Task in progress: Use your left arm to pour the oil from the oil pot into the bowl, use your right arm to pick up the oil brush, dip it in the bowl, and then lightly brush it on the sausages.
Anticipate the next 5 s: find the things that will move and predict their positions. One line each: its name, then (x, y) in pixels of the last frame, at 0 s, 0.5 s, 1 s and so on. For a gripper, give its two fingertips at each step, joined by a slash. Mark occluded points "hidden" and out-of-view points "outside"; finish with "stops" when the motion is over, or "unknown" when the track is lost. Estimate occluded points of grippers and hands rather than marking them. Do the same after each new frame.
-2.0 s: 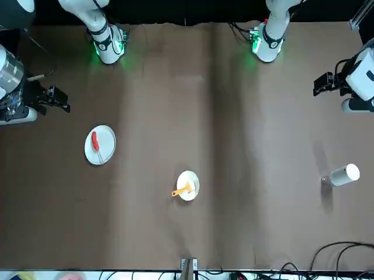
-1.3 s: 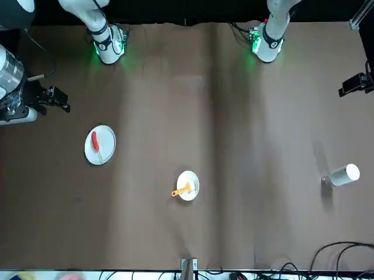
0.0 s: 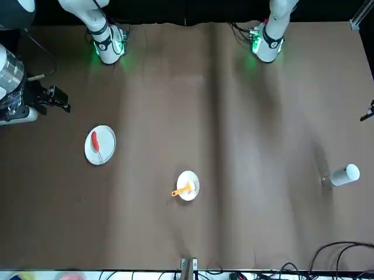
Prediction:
right gripper: (361, 120)/(373, 143) (356, 128)/(369, 157) (358, 135)/(371, 161) (361, 138)/(373, 164) (354, 148)/(369, 170) (346, 152)/(360, 174) (337, 159)/(353, 180) (327, 166)/(344, 186) (323, 169)/(339, 189) (321, 172)/(337, 192) (321, 174)/(335, 191)

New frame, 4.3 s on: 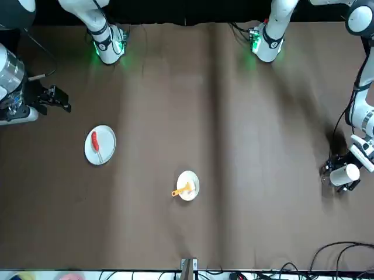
oil pot with white top: (342, 176) (341, 176) (335, 180) (332, 180) (319, 180) (291, 176) (263, 173) (243, 170) (232, 171) (223, 174) (215, 178)
right gripper: (321, 171)/(338, 191) (321, 173)/(336, 192) (322, 175)/(335, 191) (319, 176)/(331, 193) (306, 176)/(317, 192) (279, 172)/(288, 188) (253, 168)/(259, 184) (237, 163)/(243, 180) (229, 163)/(237, 180) (223, 168)/(231, 184) (218, 173)/(226, 188)

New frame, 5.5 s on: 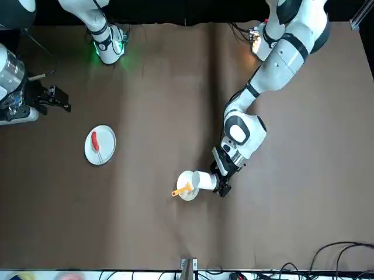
oil pot with white top: (207, 181) (208, 184) (208, 186) (208, 187) (208, 186) (210, 188) (212, 190) (219, 186) (234, 172) (259, 160) (288, 154)
left gripper: (70, 111)/(70, 107) (70, 111)/(70, 107) (70, 111)/(70, 107) (70, 111)/(70, 107) (70, 113)/(70, 108) (81, 120)/(81, 114) (96, 129)/(97, 122) (113, 138)/(114, 130) (128, 144)/(128, 136) (141, 145)/(140, 137) (154, 149)/(152, 141)
right gripper: (213, 178)/(220, 192) (214, 180)/(220, 194) (215, 183)/(220, 197) (216, 184)/(220, 197) (215, 183)/(220, 197) (216, 184)/(222, 198) (218, 186)/(225, 200) (221, 180)/(229, 196) (233, 170)/(240, 186) (253, 161)/(256, 176) (278, 153)/(280, 169)

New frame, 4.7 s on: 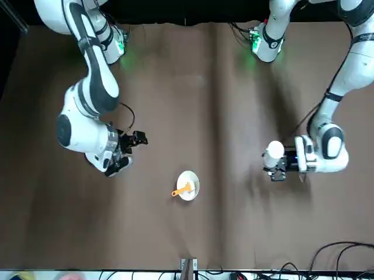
oil pot with white top: (273, 156) (302, 153) (308, 157) (312, 162) (315, 166) stops
left gripper: (147, 143)/(145, 136) (160, 154)/(158, 146) (166, 166)/(165, 157) (172, 178)/(172, 168) (177, 189)/(177, 178) (176, 194)/(176, 181) (176, 195)/(176, 182) (176, 195)/(177, 185) (177, 195)/(177, 189) (177, 192)/(177, 188) (178, 188)/(178, 183)
right gripper: (264, 156)/(265, 171) (291, 151)/(293, 168) (295, 156)/(300, 172) (298, 161)/(304, 176) (300, 165)/(308, 180) (299, 166)/(308, 181) (299, 166)/(308, 182) (298, 164)/(310, 184) (313, 155)/(326, 178) (324, 146)/(335, 172) (319, 143)/(327, 171)

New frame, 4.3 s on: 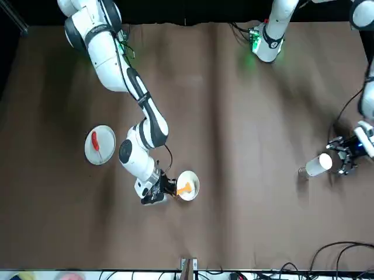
orange oil brush: (183, 190) (183, 185) (183, 180) (180, 175) (162, 170) (139, 165) (108, 155) (94, 150) (77, 146) (82, 138) hidden
left gripper: (177, 194)/(177, 190) (178, 190)/(178, 185) (179, 185)/(178, 181) (176, 181)/(175, 176) (157, 179)/(156, 175) (131, 176)/(130, 172) (99, 169)/(99, 164) (87, 162)/(86, 157) (70, 157)/(67, 153) (77, 151)/(74, 148) (87, 153)/(83, 151)
right gripper: (327, 147)/(339, 173) (321, 144)/(331, 171) (316, 142)/(323, 170) (309, 138)/(314, 165) (297, 129)/(300, 145) (287, 121)/(289, 130) (283, 114)/(285, 123) (286, 112)/(287, 120) (290, 112)/(292, 121) stops

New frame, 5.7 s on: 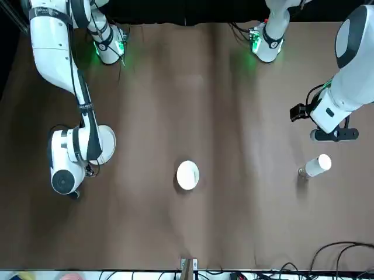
orange oil brush: hidden (98, 161) (99, 158) (96, 156) hidden hidden hidden hidden (110, 156) (138, 153) (163, 170)
left gripper: (95, 160)/(91, 158) (95, 169)/(92, 166) (94, 168)/(91, 165) (91, 166)/(88, 163) (89, 160)/(86, 158) (91, 157)/(88, 155) (94, 160)/(90, 158) (98, 162)/(95, 160) (106, 164)/(103, 161) (130, 163)/(128, 160) (153, 178)/(152, 174)

